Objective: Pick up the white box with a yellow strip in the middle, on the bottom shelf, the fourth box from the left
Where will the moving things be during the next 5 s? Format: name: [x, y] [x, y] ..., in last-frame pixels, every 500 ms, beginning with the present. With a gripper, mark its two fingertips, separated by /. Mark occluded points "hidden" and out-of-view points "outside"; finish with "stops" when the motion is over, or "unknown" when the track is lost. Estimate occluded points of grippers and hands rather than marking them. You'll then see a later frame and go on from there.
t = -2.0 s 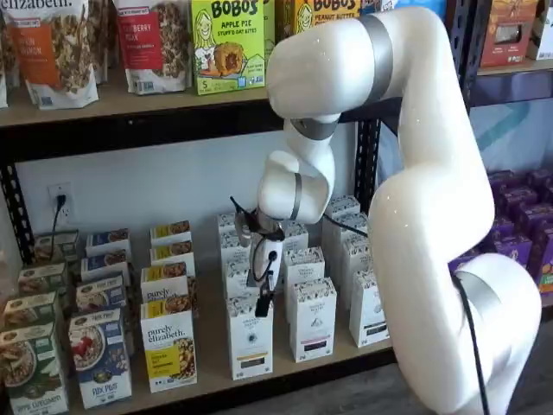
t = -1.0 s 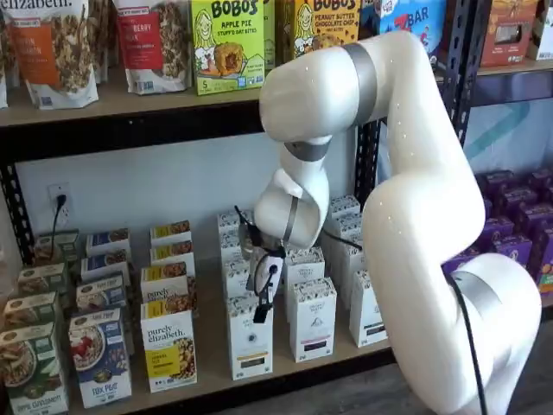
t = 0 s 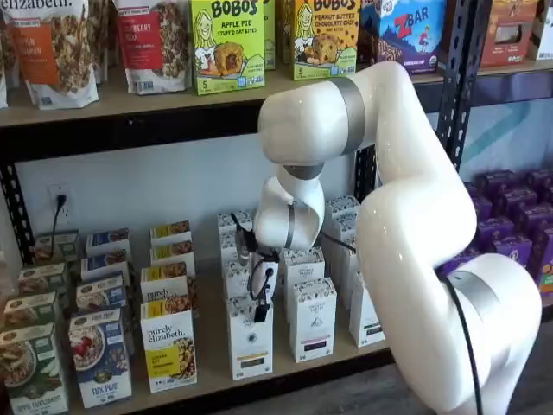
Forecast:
gripper: [259, 318]/[252, 290] [258, 323]/[250, 297] [258, 325]/[251, 299] [257, 327]/[250, 302] [258, 328]/[251, 304] [257, 326]/[251, 306] [257, 327]/[251, 306] [257, 327]/[251, 307] [256, 326]/[251, 310] stops

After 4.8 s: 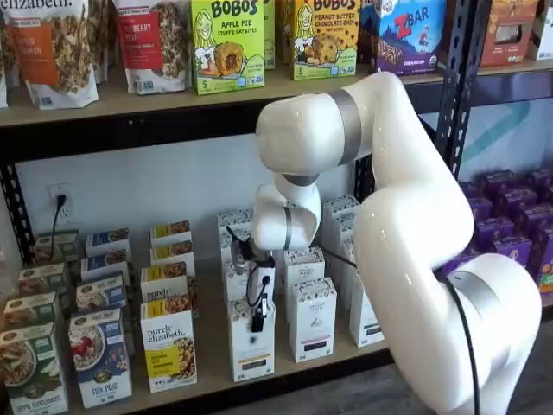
white box with yellow strip: [251, 339] [254, 340] [256, 343] [259, 347] [261, 351] [263, 353] [267, 354] [271, 352] [274, 349] [278, 343] [285, 331]
gripper: [257, 326]/[252, 311] [259, 328]/[254, 313] [262, 330]/[257, 314] [265, 334]/[260, 318] [267, 338]/[262, 321] [270, 339]/[265, 323] [274, 339]/[268, 322] [277, 337]/[271, 320] [281, 332]/[275, 315] [285, 326]/[279, 308] [293, 313]/[286, 295]

